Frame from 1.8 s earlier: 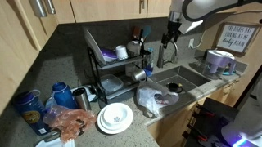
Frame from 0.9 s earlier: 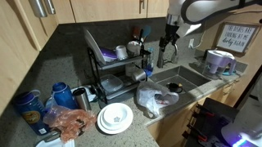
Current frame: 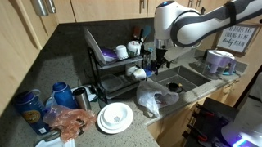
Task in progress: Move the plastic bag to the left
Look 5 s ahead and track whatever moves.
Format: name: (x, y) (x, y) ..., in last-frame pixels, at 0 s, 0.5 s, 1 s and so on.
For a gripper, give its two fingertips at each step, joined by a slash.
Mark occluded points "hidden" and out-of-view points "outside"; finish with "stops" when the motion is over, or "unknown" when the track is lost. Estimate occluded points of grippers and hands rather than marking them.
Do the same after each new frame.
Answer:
white plastic bag: (156, 97) (156, 97) (156, 97) (156, 97) (156, 97) (157, 98) (157, 97) (158, 95) (159, 92) (159, 87) (155, 79)
gripper: (167, 68)/(156, 74) (164, 76)/(153, 82) (165, 83)/(155, 89) (164, 94)/(153, 100) (159, 100)/(149, 106) (158, 104)/(149, 111) (154, 105)/(151, 108) (156, 98)/(156, 98) (160, 88)/(159, 88) (161, 73)/(161, 73) (159, 58)/(159, 58)

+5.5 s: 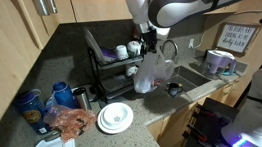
white plastic bag: (151, 72) (149, 74) (148, 72) (146, 77) (144, 88) (142, 100) (140, 118) (142, 136) (152, 145) hidden hidden
gripper: (154, 52)/(154, 53) (152, 48)/(152, 48) (153, 45)/(153, 45) (150, 47)/(150, 47) (146, 54)/(146, 54) (145, 55)/(145, 56) (143, 62)/(143, 63) (142, 102)/(142, 103) (146, 145)/(147, 145) outside outside

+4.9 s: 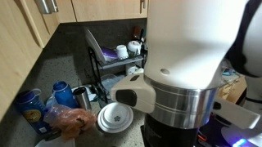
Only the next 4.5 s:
gripper: outside outside outside outside outside (139, 118)/outside (145, 93)/(149, 115) (155, 84)/(153, 102) (160, 81)/(155, 96) (163, 82)/(156, 93)

